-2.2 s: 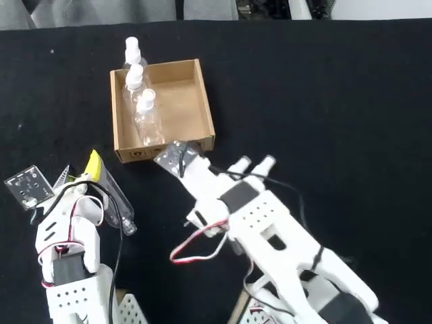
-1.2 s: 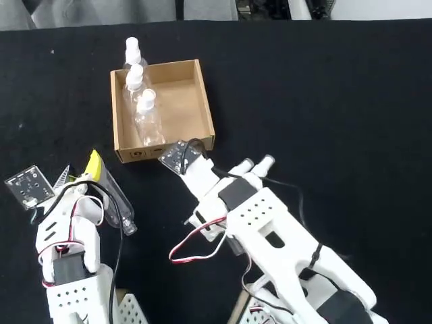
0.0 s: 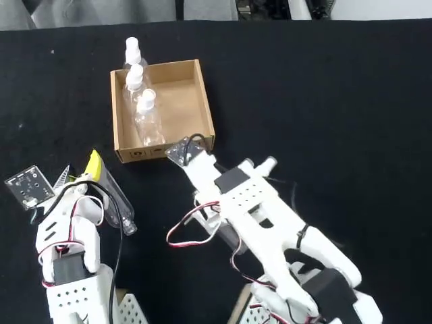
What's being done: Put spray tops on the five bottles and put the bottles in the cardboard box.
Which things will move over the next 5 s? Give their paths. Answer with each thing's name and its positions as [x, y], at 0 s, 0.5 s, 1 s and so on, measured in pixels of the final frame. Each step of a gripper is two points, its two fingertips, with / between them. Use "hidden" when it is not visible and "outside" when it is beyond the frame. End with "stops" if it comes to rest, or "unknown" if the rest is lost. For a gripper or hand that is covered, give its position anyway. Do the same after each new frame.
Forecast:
clear plastic bottle: [221, 219] [227, 206] [232, 192] [250, 178] [266, 165] [276, 158] [279, 156] [287, 156] [296, 156] [304, 155] [310, 155]
left gripper: [70, 164]/[94, 150] [70, 164]/[94, 150] [70, 164]/[94, 150] [70, 164]/[94, 150] [70, 164]/[94, 150] [70, 164]/[94, 150] [70, 164]/[94, 150] [81, 164]/[108, 154] [100, 163]/[128, 159] [123, 160]/[153, 164] [149, 159]/[179, 169]
right gripper: [206, 223]/[233, 208] [211, 208]/[239, 193] [217, 192]/[244, 179] [235, 174]/[264, 165] [250, 160]/[281, 155] [258, 153]/[291, 150] [261, 151]/[297, 148] [270, 150]/[309, 148] [278, 148]/[319, 148] [287, 147]/[327, 149] [292, 146]/[333, 150]

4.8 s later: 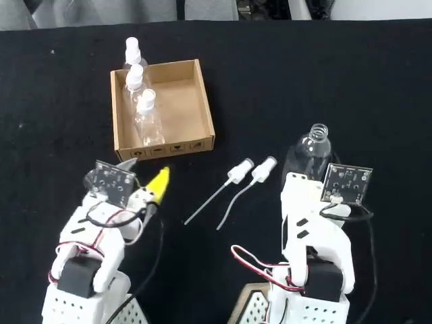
clear plastic bottle: [310, 155] [310, 155] [312, 155] [316, 155] [320, 155] stops
left gripper: [137, 159]/[168, 167] [167, 160]/[195, 171] [190, 160]/[215, 171] [206, 158]/[230, 169] [223, 156]/[245, 167] [230, 158]/[252, 169] [232, 163]/[254, 174] [233, 165]/[253, 176] [234, 166]/[248, 175] [234, 165]/[244, 173] [232, 166]/[242, 174]
right gripper: [292, 146]/[333, 150] [292, 146]/[333, 150] [294, 145]/[335, 150] [298, 145]/[339, 151] [303, 144]/[343, 151] stops

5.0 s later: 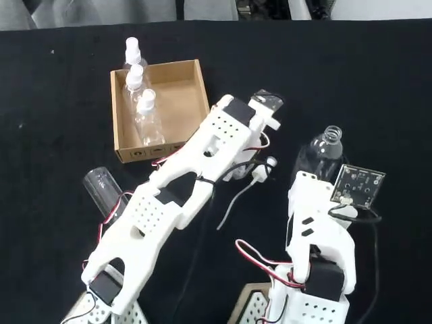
clear plastic bottle: [321, 156] [321, 156] [321, 156] [321, 156] [321, 156] [321, 156] [321, 156] [312, 155] [302, 154] [296, 155] [270, 159]
white spray top with tube: [220, 185] [220, 185] [219, 178] hidden hidden [204, 180] [204, 180] [203, 180] [205, 174] [190, 143] [178, 135]
left gripper: [232, 166]/[242, 174] [232, 166]/[242, 174] [234, 157]/[245, 165] [240, 142]/[251, 151] [238, 142]/[249, 150] [232, 145]/[244, 153] [227, 146]/[240, 153] [223, 142]/[236, 147] [217, 134]/[232, 138] [184, 107]/[198, 104] [166, 101]/[182, 95]
right gripper: [304, 145]/[344, 153] [304, 145]/[344, 153] [304, 145]/[344, 153] [304, 145]/[344, 153] [304, 145]/[344, 153] [304, 145]/[344, 153] [304, 145]/[344, 153] [295, 145]/[334, 151] [283, 145]/[323, 149] [276, 147]/[316, 148] [251, 154]/[289, 148]

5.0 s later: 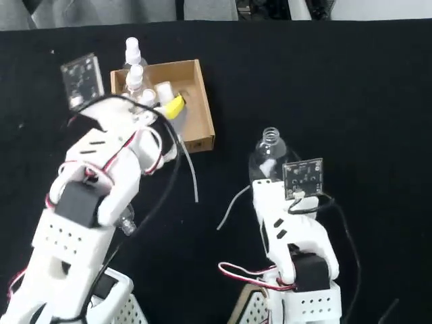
clear plastic bottle: [270, 159] [259, 161] [244, 169] [237, 173] [232, 175] [227, 176] [223, 177] stops
white spray top with tube: [178, 135] [167, 125] [145, 117] [142, 119] [148, 118] [155, 115] [159, 114] [159, 115] [159, 114] [171, 124] [192, 140]
left gripper: [166, 101]/[182, 95] [147, 97]/[167, 90] [115, 94]/[133, 83] [109, 96]/[125, 85] [115, 96]/[131, 84] [122, 96]/[139, 83] [127, 96]/[144, 82] [127, 97]/[145, 83] [126, 95]/[145, 82] [140, 103]/[160, 92] [170, 120]/[189, 112]
right gripper: [251, 154]/[289, 148] [240, 158]/[278, 150] [225, 170]/[259, 154] [217, 175]/[250, 156] [212, 176]/[244, 156] [208, 177]/[238, 155] [204, 177]/[233, 154] stops

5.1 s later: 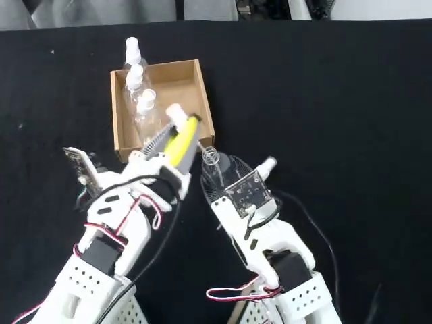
white spray top with tube: [196, 143] [204, 150] [216, 167] [215, 167] [215, 167] [215, 167] [215, 167] [221, 169] [225, 173] [224, 175] [226, 171]
left gripper: [176, 124]/[196, 116] [186, 129]/[206, 124] [192, 136]/[222, 136] [158, 113]/[183, 103] [161, 121]/[187, 114] [163, 129]/[192, 125] [166, 136]/[196, 136] [179, 145]/[209, 149] [185, 149]/[215, 154] [185, 149]/[215, 154] [168, 139]/[198, 141]

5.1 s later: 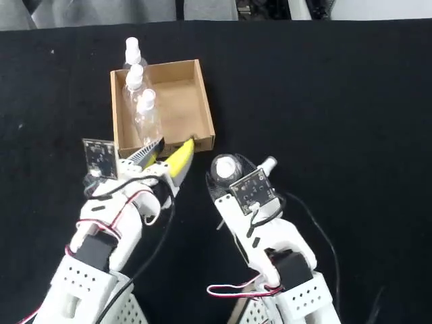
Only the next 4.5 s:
clear plastic bottle: [227, 173] [227, 173] [227, 173] [227, 173] [227, 173] [227, 172] [228, 171] [231, 167] [233, 160] [236, 154]
white spray top with tube: [227, 170] [226, 170] [226, 170] [226, 170] [226, 170] [227, 170] [228, 169] [231, 165] [234, 160] [238, 156]
clear plastic bottle: [111, 200] [111, 200] [111, 200] [111, 200] [111, 200] [111, 200] [110, 201] [106, 206] [108, 210] [114, 213]
left gripper: [163, 137]/[194, 138] [125, 134]/[157, 127] [79, 151]/[112, 141] [81, 168]/[114, 160] [84, 179]/[119, 171] [88, 189]/[124, 182] [92, 199]/[128, 191] [91, 204]/[125, 197] [92, 205]/[124, 200] [99, 206]/[130, 203]
right gripper: [207, 171]/[237, 153] [207, 171]/[237, 153] [207, 171]/[237, 153] [207, 171]/[237, 153] [207, 171]/[237, 153] [207, 171]/[237, 153] [208, 171]/[238, 153] [211, 167]/[242, 150] [213, 161]/[246, 142] [215, 156]/[248, 136]

